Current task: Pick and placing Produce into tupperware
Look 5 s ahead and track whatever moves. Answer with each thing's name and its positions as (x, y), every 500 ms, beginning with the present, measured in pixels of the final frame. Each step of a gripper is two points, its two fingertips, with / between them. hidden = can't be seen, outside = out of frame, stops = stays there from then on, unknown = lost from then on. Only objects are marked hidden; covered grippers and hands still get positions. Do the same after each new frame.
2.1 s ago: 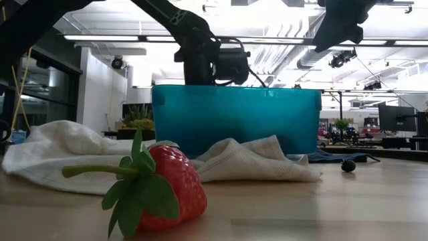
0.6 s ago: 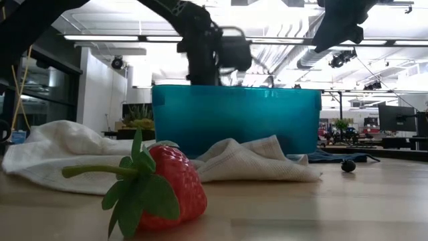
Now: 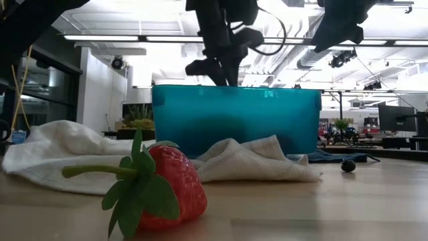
small dark berry: hidden hidden (224, 42) (211, 23) hidden hidden (204, 43) hidden hidden hidden hidden
robot's left gripper: (228, 95)/(234, 92) (224, 74)/(229, 71) (220, 47)/(224, 43) (204, 19)/(206, 12) outside outside (198, 51)/(198, 45) (192, 102)/(193, 97) (191, 110)/(191, 106) (191, 111)/(192, 104) (211, 28)/(212, 20)
robot's right gripper: (311, 46)/(314, 52) (310, 47)/(314, 53) (309, 51)/(313, 57) (303, 49)/(308, 55) (298, 44)/(304, 51) stops

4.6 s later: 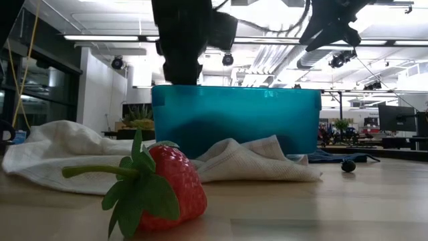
robot's left gripper: (191, 108)/(191, 102) (210, 13)/(211, 6) outside outside outside outside outside outside outside (107, 4)/outside (104, 7)/(103, 2)
robot's right gripper: (299, 44)/(305, 51) (300, 40)/(305, 48) (327, 8)/(329, 19) (327, 10)/(327, 23) outside (324, 16)/(326, 36) (333, 36)/(337, 49) (358, 23)/(363, 38) (409, 67)/(409, 78) (407, 132)/(410, 135) (383, 143)/(388, 145)

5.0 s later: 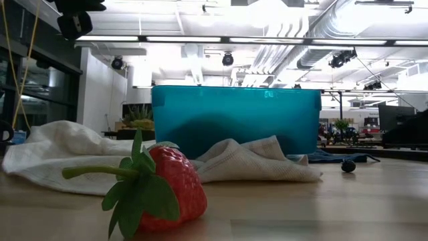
robot's right gripper: (383, 143)/(388, 145) (358, 141)/(364, 143) (358, 158)/(364, 160) (346, 161)/(354, 162) (343, 172)/(351, 171) (337, 170)/(346, 170) (334, 171)/(343, 170) (337, 171)/(341, 171) (343, 164)/(346, 164) (344, 116)/(348, 117) (338, 34)/(340, 37)

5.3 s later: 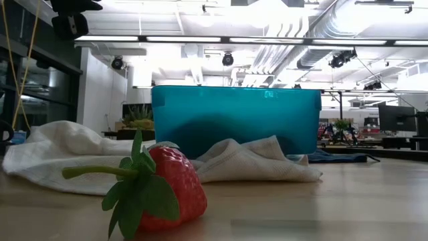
robot's left gripper: (100, 7)/(99, 1) (100, 7)/(99, 1) (101, 8)/(100, 2) (100, 9)/(99, 3) (100, 8)/(99, 3) (100, 9)/(99, 3) (94, 18)/(93, 12) (93, 18)/(93, 12) (91, 21)/(90, 16) (84, 29)/(84, 24) (73, 40)/(73, 36)
robot's right gripper: outside outside outside (244, 1)/(244, 6) (245, 8)/(245, 13) (234, 40)/(234, 44) (214, 65)/(214, 68) (211, 68)/(212, 72) (206, 65)/(208, 74) (194, 6)/(198, 13) outside

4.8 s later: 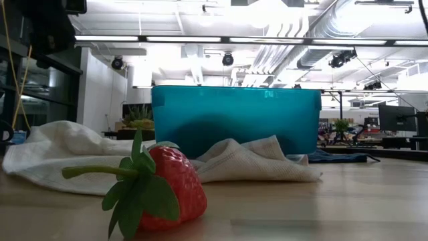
robot's left gripper: (74, 40)/(74, 35) (73, 41)/(72, 36) (69, 43)/(68, 39) (64, 48)/(63, 43) (63, 48)/(62, 44) (56, 53)/(55, 49) stops

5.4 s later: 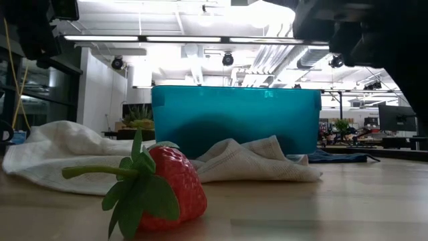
robot's right gripper: outside outside outside outside outside outside outside outside outside outside (408, 109)/(411, 110)

